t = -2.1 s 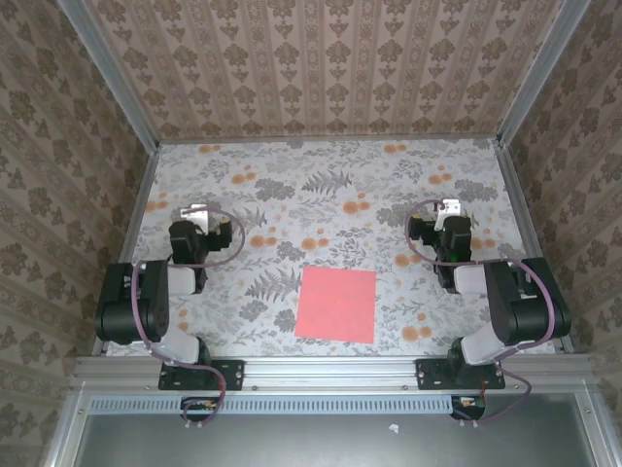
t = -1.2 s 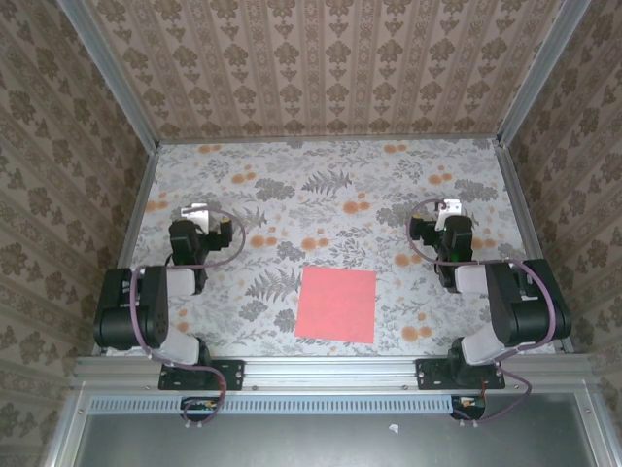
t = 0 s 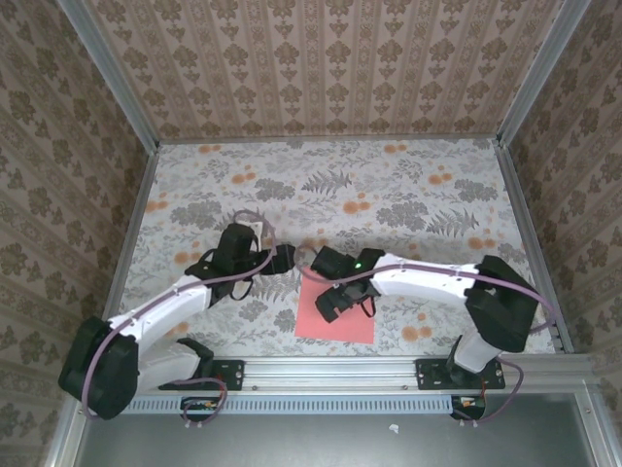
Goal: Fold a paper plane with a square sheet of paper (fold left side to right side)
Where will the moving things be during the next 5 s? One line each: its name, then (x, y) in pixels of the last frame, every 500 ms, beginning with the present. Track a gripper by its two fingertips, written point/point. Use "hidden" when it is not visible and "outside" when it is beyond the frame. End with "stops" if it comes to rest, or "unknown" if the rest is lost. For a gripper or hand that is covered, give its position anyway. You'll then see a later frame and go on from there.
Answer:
pink paper sheet: (336, 305) (334, 288) (331, 270) (329, 257) (329, 257) (330, 256) (328, 251) (325, 242) (317, 228) (317, 229) (327, 253)
robot's left gripper: (266, 255)/(293, 253) (238, 261)/(269, 255) (233, 264)/(263, 258) (269, 260)/(286, 251) (302, 265)/(318, 259) (305, 272)/(317, 269) (305, 268)/(316, 265) (269, 231)/(285, 224) (285, 202)/(295, 212) (298, 214)/(299, 214) (307, 245)/(308, 244)
robot's right gripper: (330, 309)/(359, 289) (326, 310)/(352, 289) (320, 268)/(346, 250) (332, 241)/(362, 227) (344, 242)/(374, 234) (335, 251)/(365, 243) (334, 258)/(345, 254) (328, 237)/(329, 237) (317, 221)/(318, 220) (331, 216)/(344, 211) (350, 231)/(363, 230)

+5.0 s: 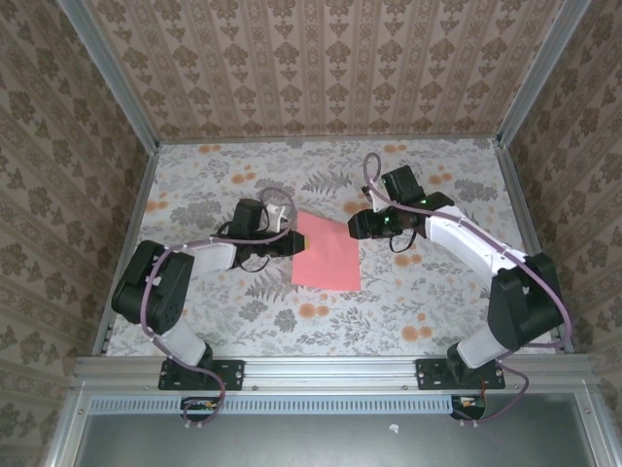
pink paper sheet: (327, 253) (331, 254) (335, 255) stops
robot's left gripper: (307, 245)/(308, 245) (302, 251)/(306, 250) (311, 247)/(322, 244) (326, 250)/(336, 246) (327, 249)/(334, 246) (323, 248)/(333, 245) (316, 253)/(330, 250) (323, 255)/(336, 254) stops
robot's right gripper: (350, 231)/(363, 230) (345, 253)/(349, 254) (344, 252)/(349, 253) (343, 244)/(354, 247) (344, 242)/(354, 247) (346, 248)/(346, 248) (355, 251)/(355, 251) (354, 251)/(356, 252) (365, 237)/(383, 242) (371, 234)/(395, 241) (368, 239)/(383, 244)

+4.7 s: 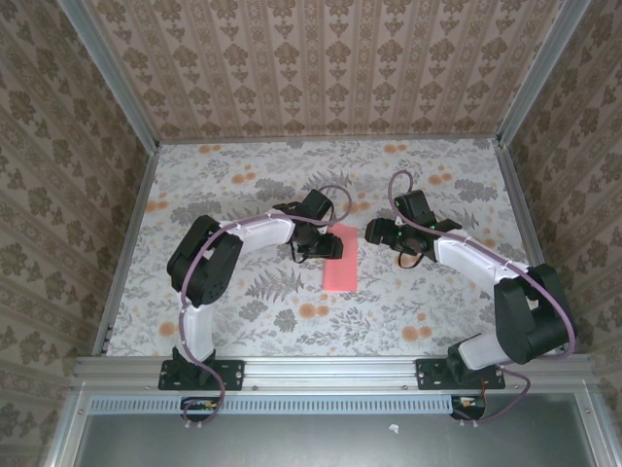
robot's right gripper: (371, 234)/(395, 241) (362, 247)/(369, 249) (354, 250)/(359, 252) (357, 244)/(362, 246) (357, 246)/(361, 247) (349, 251)/(350, 251) stops

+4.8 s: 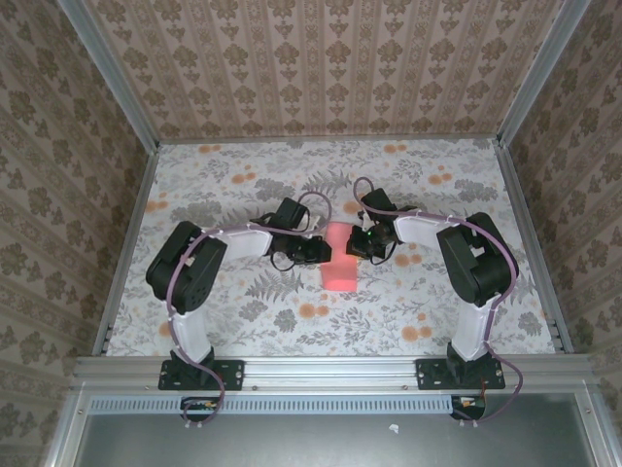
robot's left gripper: (327, 260)/(331, 260) (332, 264)/(336, 263) (332, 264)/(336, 264) (332, 265)/(337, 265) (328, 283)/(331, 284) (323, 290)/(326, 290) (326, 254)/(329, 253) (330, 262)/(334, 262) (330, 263)/(334, 262) (330, 262)/(334, 262) (332, 250)/(337, 249)
robot's right gripper: (349, 255)/(350, 255) (348, 254)/(349, 255) (337, 238)/(338, 238) (335, 241)/(336, 242) (336, 243)/(336, 243) (336, 243)/(336, 243) (335, 243)/(336, 243) (335, 243)/(336, 243) (345, 239)/(347, 239) (344, 276)/(345, 276) (345, 276)/(346, 276)

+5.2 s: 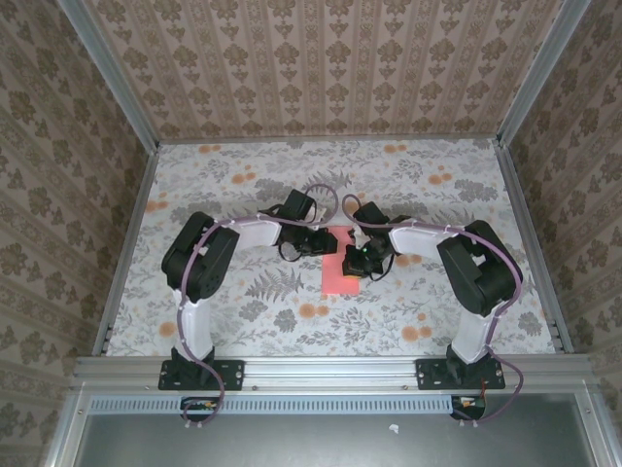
robot's left gripper: (332, 252)/(336, 252) (328, 249)/(332, 248) (326, 229)/(330, 228) (314, 223)/(320, 222) (325, 238)/(330, 238) (325, 246)/(330, 246) (325, 246)/(330, 246) (325, 245)/(331, 245) (313, 245)/(329, 250) (331, 273)/(351, 290) (340, 265)/(359, 284)
robot's right gripper: (346, 276)/(346, 276) (347, 276)/(347, 276) (347, 277)/(347, 277) (342, 272)/(347, 273) (349, 249)/(364, 253) (357, 263)/(370, 268) (351, 276)/(362, 282) (346, 271)/(355, 276) (339, 251)/(345, 255) (337, 243)/(343, 247) (337, 244)/(343, 248)

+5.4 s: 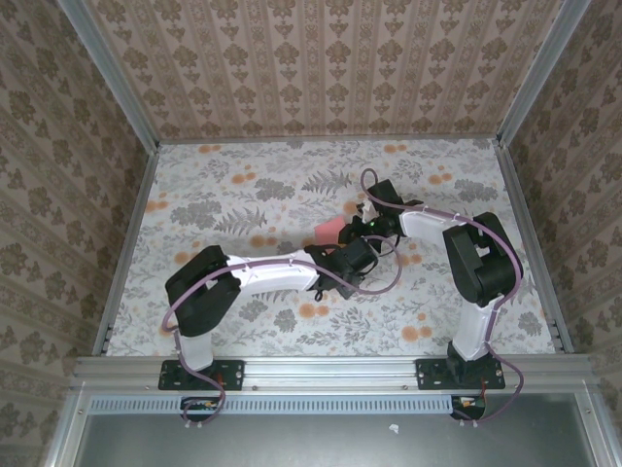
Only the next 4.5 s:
robot's left gripper: (346, 273)/(348, 276) (335, 266)/(336, 266) (327, 259)/(327, 259) (320, 260)/(320, 260) (319, 256)/(319, 256) (321, 257)/(321, 257) stops
robot's right gripper: (338, 245)/(344, 249) (345, 223)/(357, 231) (350, 264)/(352, 265) (348, 277)/(349, 278) stops

